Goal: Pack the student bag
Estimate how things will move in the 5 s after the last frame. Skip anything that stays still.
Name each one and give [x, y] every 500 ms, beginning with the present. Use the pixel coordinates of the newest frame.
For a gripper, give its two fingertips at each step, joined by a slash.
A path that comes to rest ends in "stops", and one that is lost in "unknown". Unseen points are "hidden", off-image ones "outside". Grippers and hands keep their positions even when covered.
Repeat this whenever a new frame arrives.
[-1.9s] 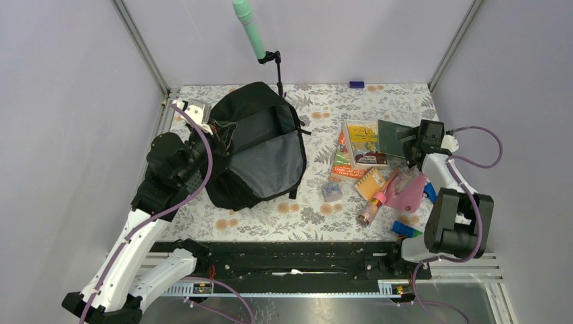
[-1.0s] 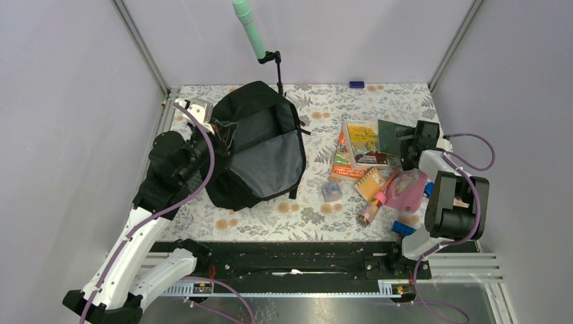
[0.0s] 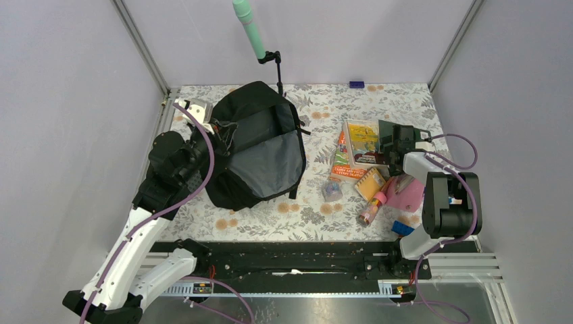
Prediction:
dark green book: [404, 141] [405, 140] [408, 140] [412, 139] [416, 140] [419, 143] [417, 142] [417, 141] [356, 101] [319, 135] [294, 140]
robot's right gripper: [385, 144]/[392, 166] [390, 141]/[394, 163] [395, 139]/[396, 152] [405, 138]/[407, 144] [416, 136]/[418, 140] [418, 137]/[421, 139] [412, 134]/[418, 137] [411, 144]/[414, 146] [368, 123]/[371, 122] [341, 157]/[343, 154] [323, 154]/[324, 151]

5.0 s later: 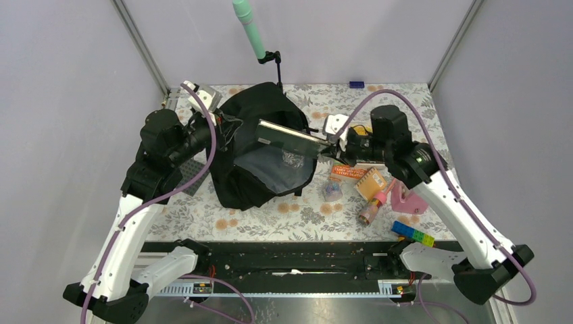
dark green book: [292, 141] [282, 133] [278, 138] [270, 147] [256, 150] [256, 152] [260, 158] hidden hidden hidden hidden
robot's right gripper: [322, 152]/[323, 148] [313, 122]/[313, 118] [315, 136]/[314, 132] [306, 140]/[305, 136] [289, 136]/[287, 133] [289, 142]/[285, 132] [284, 135]/[280, 118] [305, 118]/[324, 90] [364, 118]/[391, 120] [375, 128]/[396, 137] [373, 139]/[391, 150]

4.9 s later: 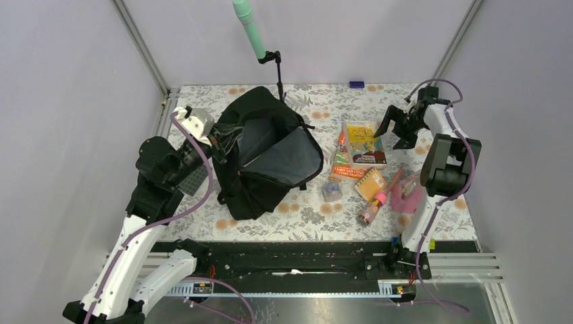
yellow paperback book: [365, 144] [365, 144] [364, 144] [370, 138] [360, 131] [360, 142] [354, 144] [360, 142] [332, 108] [309, 119] [287, 133]
robot's right gripper: [374, 137]/[393, 148] [367, 146]/[384, 156] [369, 149]/[377, 154] [377, 139]/[381, 141] [366, 130]/[372, 130] [364, 139]/[371, 138] [356, 142]/[371, 140] [358, 143]/[363, 142] [341, 119]/[346, 116] [292, 141]/[294, 134] [291, 151]/[292, 145]

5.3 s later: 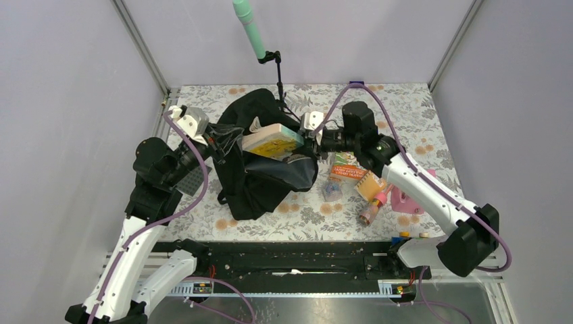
yellow paperback book: [272, 143] [267, 132] [266, 146] [265, 156] [264, 158] hidden hidden hidden hidden hidden hidden
robot's right gripper: [293, 150]/[293, 143] [281, 130]/[281, 123] [285, 145]/[283, 138] [295, 150]/[293, 143] [290, 157]/[287, 148] [283, 148]/[281, 133] [291, 127]/[300, 111] [348, 121]/[368, 119] [366, 131]/[382, 137] [362, 143]/[377, 149] [359, 144]/[372, 151]

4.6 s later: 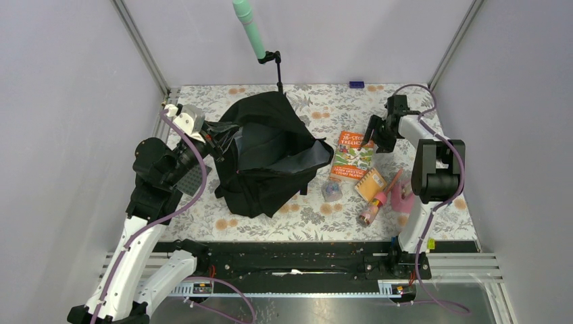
orange Treehouse book: [353, 156] [351, 156] [347, 156] [340, 158] [338, 158] [333, 156] [333, 156] [338, 152] [353, 123] [342, 107] [308, 101]
robot's right gripper: [362, 145]/[377, 151] [358, 143]/[371, 149] [354, 140]/[364, 146] [348, 142]/[356, 148] [346, 153]/[357, 158] [337, 147]/[346, 152] [330, 151]/[338, 154] [340, 150]/[340, 150] [357, 123]/[357, 123] [340, 115]/[340, 115] [309, 108]/[309, 108]

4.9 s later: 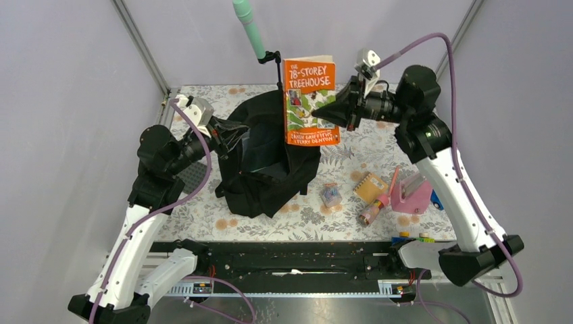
orange Treehouse book: [311, 101] [287, 104] [288, 119] [291, 135] [293, 138] [296, 136] [296, 137] [298, 137] [299, 138] [296, 142] [293, 143]
robot's left gripper: [249, 125]/[249, 125] [250, 124]/[250, 124] [241, 121]/[251, 129] [235, 116]/[251, 131] [277, 138]/[289, 147] [269, 141]/[286, 145] [267, 142]/[284, 147] [277, 147]/[285, 151] [276, 147]/[279, 148] [277, 155]/[279, 157] [275, 155]/[278, 157]
robot's right gripper: [312, 111]/[312, 111] [292, 116]/[292, 116] [293, 136]/[293, 136] [295, 147]/[295, 147] [295, 144]/[295, 144] [297, 143]/[297, 143] [298, 143]/[298, 143] [299, 144]/[299, 144] [301, 142]/[302, 133] [300, 140]/[312, 122] [297, 144]/[302, 131]

